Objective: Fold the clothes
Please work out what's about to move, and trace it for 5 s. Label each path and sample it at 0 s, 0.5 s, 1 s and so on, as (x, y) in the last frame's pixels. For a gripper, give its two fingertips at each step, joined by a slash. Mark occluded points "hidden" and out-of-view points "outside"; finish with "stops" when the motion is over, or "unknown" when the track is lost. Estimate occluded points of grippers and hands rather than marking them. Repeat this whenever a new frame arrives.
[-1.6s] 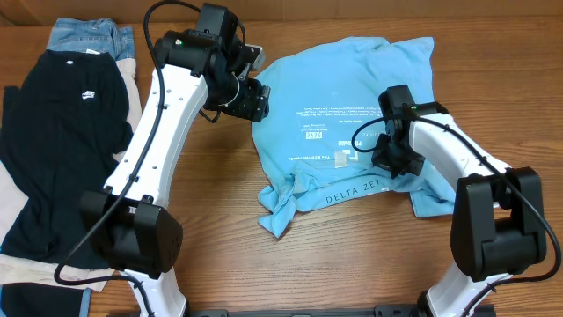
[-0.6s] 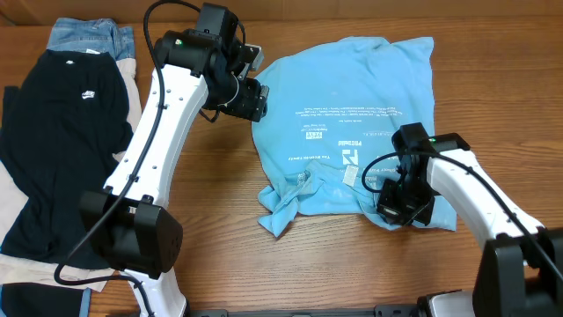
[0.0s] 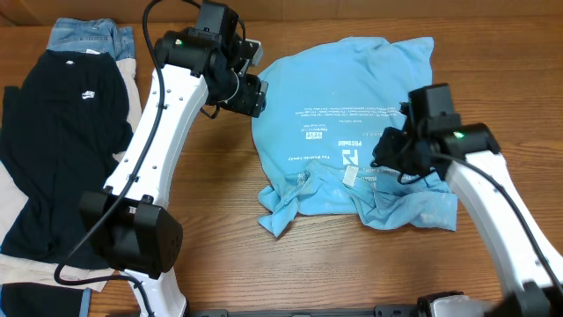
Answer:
light blue printed t-shirt: (351, 132) (354, 134) (356, 135) (361, 138) (366, 139) (366, 139) (366, 139) (364, 138) (325, 134) (287, 130) (287, 130)
robot's left gripper: (233, 99)/(264, 106) (228, 98)/(255, 103) (227, 93)/(258, 99) (245, 78)/(273, 85) (256, 90)/(278, 96) (257, 87)/(276, 93) (264, 86)/(277, 91) (267, 88)/(267, 88) (191, 64)/(191, 64) (130, 66)/(163, 72) (150, 55)/(188, 56)
robot's right gripper: (374, 154)/(386, 158) (371, 170)/(376, 172) (392, 166)/(398, 169) (424, 158)/(434, 166) (416, 123)/(431, 130) (412, 123)/(428, 130) (412, 124)/(428, 132) (412, 125)/(428, 133) (403, 130)/(420, 137) (378, 144)/(396, 149) (380, 156)/(405, 164)

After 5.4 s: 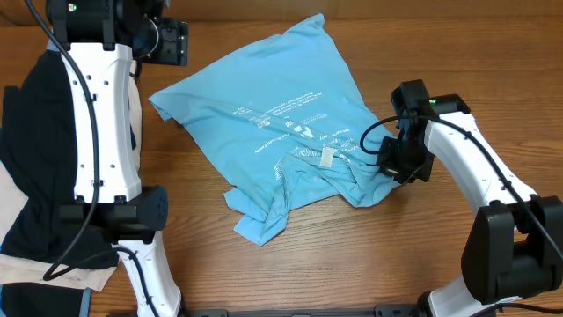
light blue printed t-shirt: (287, 130) (293, 131) (310, 131) (323, 130) (323, 130) (323, 130) (323, 130) (323, 131) (324, 133) (328, 137) (328, 138)
robot's left gripper: (148, 51)/(186, 52) (159, 52)/(195, 54) (163, 52)/(199, 55) (166, 61)/(204, 63) (167, 63)/(214, 63) (181, 68)/(227, 70) (190, 78)/(233, 79) (192, 78)/(234, 80) (197, 89)/(237, 90) (197, 87)/(237, 89) (210, 85)/(247, 92)
robot's right gripper: (387, 176)/(394, 178) (441, 166)/(441, 166) (480, 109)/(509, 137) (422, 115)/(454, 132) (380, 159)/(412, 170) (375, 167)/(403, 176) (366, 177)/(380, 180) (369, 181)/(373, 182) (403, 198)/(403, 198) (433, 215)/(433, 215) (408, 174)/(437, 195)

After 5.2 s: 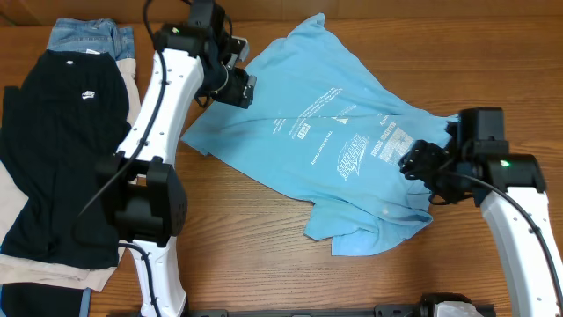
light blue printed t-shirt: (328, 138) (328, 138) (328, 138) (321, 140) (313, 145) (306, 151) (306, 151) (299, 154) stops
robot's left gripper: (218, 93)/(251, 100) (245, 101)/(246, 101) (238, 132)/(238, 132) (228, 153)/(228, 153) (221, 168)/(221, 168) (195, 146)/(211, 144) (182, 129)/(208, 127) (181, 123)/(209, 123) (181, 121)/(209, 122) (180, 120)/(209, 121) (180, 124)/(209, 126)
robot's right gripper: (400, 163)/(428, 180) (385, 161)/(410, 172) (385, 156)/(410, 167) (385, 156)/(411, 167) (379, 131)/(403, 140) (388, 130)/(391, 131) (369, 145)/(370, 145) (343, 168)/(343, 168) (353, 147)/(370, 150) (405, 112)/(425, 119) (399, 123)/(416, 128)

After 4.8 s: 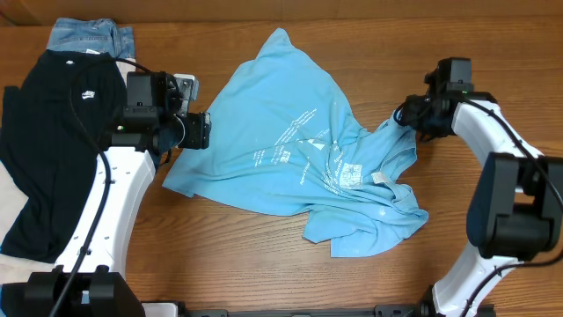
light blue printed t-shirt: (297, 156) (297, 156) (317, 143) (324, 138) (331, 133) (321, 136) (306, 142) (298, 144) (307, 144) (324, 144) (328, 144)
robot's left gripper: (181, 123)/(209, 126) (180, 125)/(207, 128) (181, 124)/(206, 126) (192, 105)/(215, 107) (211, 124)/(231, 126) (223, 135)/(223, 135) (181, 153)/(181, 153) (173, 147)/(173, 147) (220, 122)/(220, 122) (278, 137)/(303, 149) (199, 84)/(234, 84)
robot's right gripper: (400, 117)/(419, 123) (408, 120)/(409, 120) (459, 51)/(459, 51) (469, 59)/(505, 78) (427, 64)/(464, 80) (408, 74)/(444, 87) (401, 90)/(434, 102) (363, 135)/(364, 135) (365, 155)/(365, 155) (369, 150)/(369, 150) (373, 149)/(373, 149)

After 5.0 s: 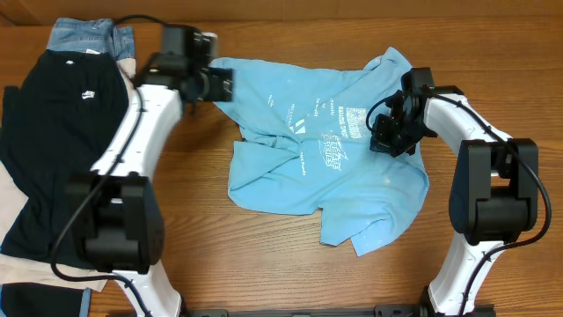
robot's left gripper: (199, 84)/(234, 84) (189, 88)/(217, 87) (190, 88)/(216, 87) (198, 83)/(200, 83) (167, 50)/(167, 50) (116, 48)/(160, 46) (224, 102)/(256, 108) (230, 126)/(262, 135) (228, 134)/(250, 138) (241, 147)/(247, 147) (219, 163)/(219, 163)

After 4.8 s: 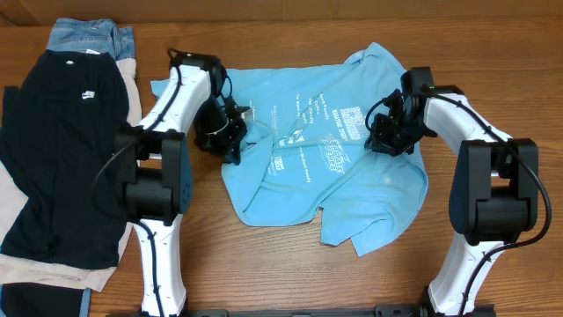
light blue printed t-shirt: (318, 145) (316, 148) (314, 150) (313, 151) (313, 151) (313, 151) (314, 151) (350, 135) (356, 134) stops
robot's left gripper: (237, 162)/(238, 162) (195, 163)/(195, 163) (183, 181)/(183, 181) (193, 140)/(193, 140) (195, 104)/(212, 103) (192, 104)/(224, 104) (196, 103)/(230, 105) (195, 102)/(231, 104) (212, 122)/(242, 124) (217, 149)/(244, 152) (238, 146)/(239, 146)
robot's right gripper: (367, 147)/(374, 150) (366, 148)/(373, 150) (366, 148)/(373, 150) (370, 136)/(373, 136) (359, 86)/(360, 86) (356, 97)/(356, 97) (370, 90)/(370, 90) (435, 87)/(435, 87) (434, 61)/(457, 68) (406, 62)/(431, 72) (406, 65)/(432, 74)

